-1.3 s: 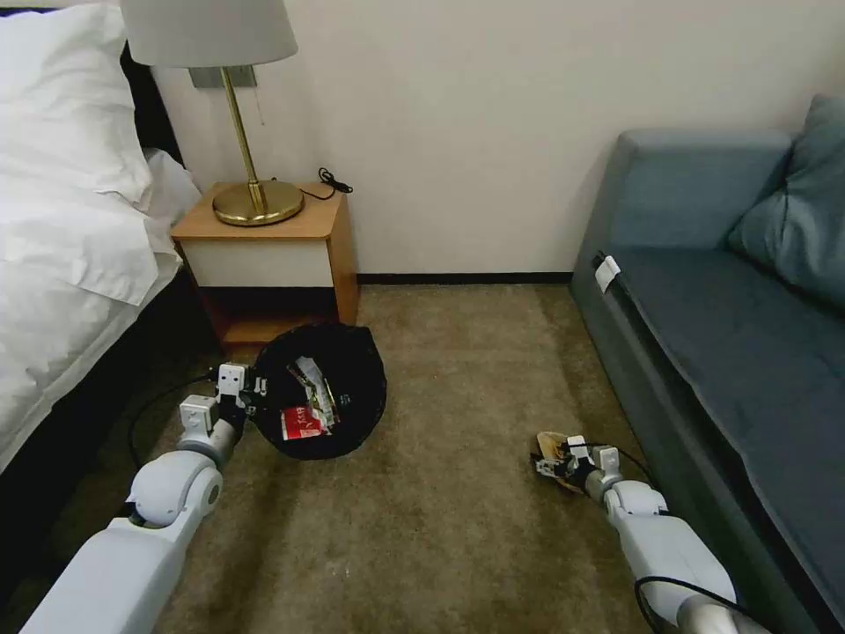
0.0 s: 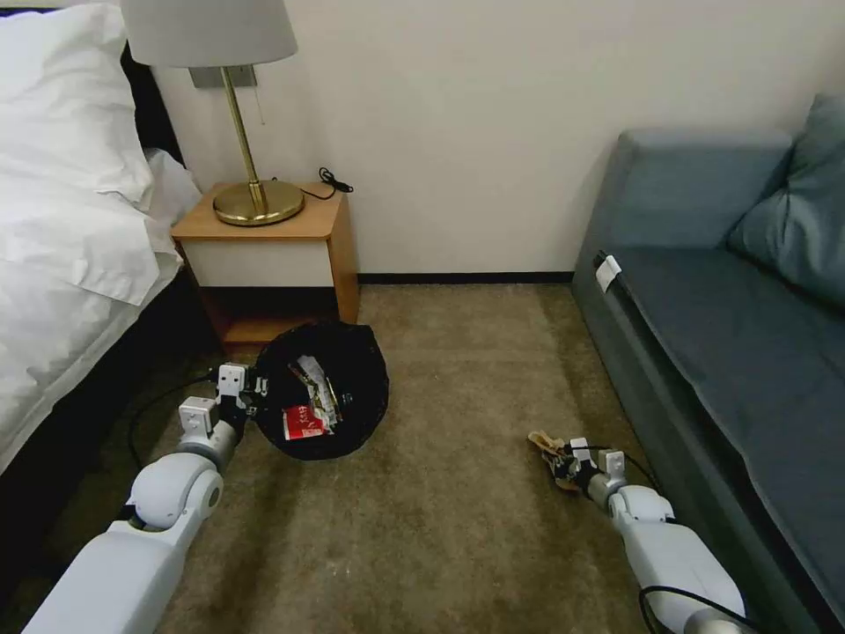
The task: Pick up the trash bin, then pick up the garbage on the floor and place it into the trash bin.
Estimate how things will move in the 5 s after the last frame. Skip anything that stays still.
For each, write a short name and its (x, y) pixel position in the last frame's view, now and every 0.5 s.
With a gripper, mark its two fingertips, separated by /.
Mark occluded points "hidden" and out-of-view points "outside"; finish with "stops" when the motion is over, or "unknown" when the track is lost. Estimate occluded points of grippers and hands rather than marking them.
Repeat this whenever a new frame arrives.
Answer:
trash bin with black liner: (321, 392) (326, 389) (324, 389) (322, 390) (321, 390) (318, 389) (297, 369) (287, 367) (289, 383) (291, 391) (294, 391)
brown paper wrapper: (557, 460) (508, 419) (431, 368) (359, 346) (317, 379) (306, 402) (290, 384) (283, 386) (283, 398) stops
robot's left gripper: (268, 365)/(269, 365) (280, 368)/(281, 368) (272, 369)/(273, 369) (268, 369)/(270, 369) (268, 370)/(269, 370) (265, 371)/(266, 371) (252, 370)/(253, 370) (245, 385)/(246, 385) (241, 402)/(241, 401) (233, 408)/(249, 394) (192, 411)/(238, 383)
robot's right gripper: (548, 451)/(548, 451) (520, 399)/(520, 399) (431, 314)/(431, 314) (329, 340)/(329, 340) (308, 352)/(300, 356) (326, 353)/(298, 365) (365, 328)/(332, 340) (431, 327)/(401, 333) (434, 341)/(405, 348) (441, 353)/(413, 360) (454, 349)/(424, 355)

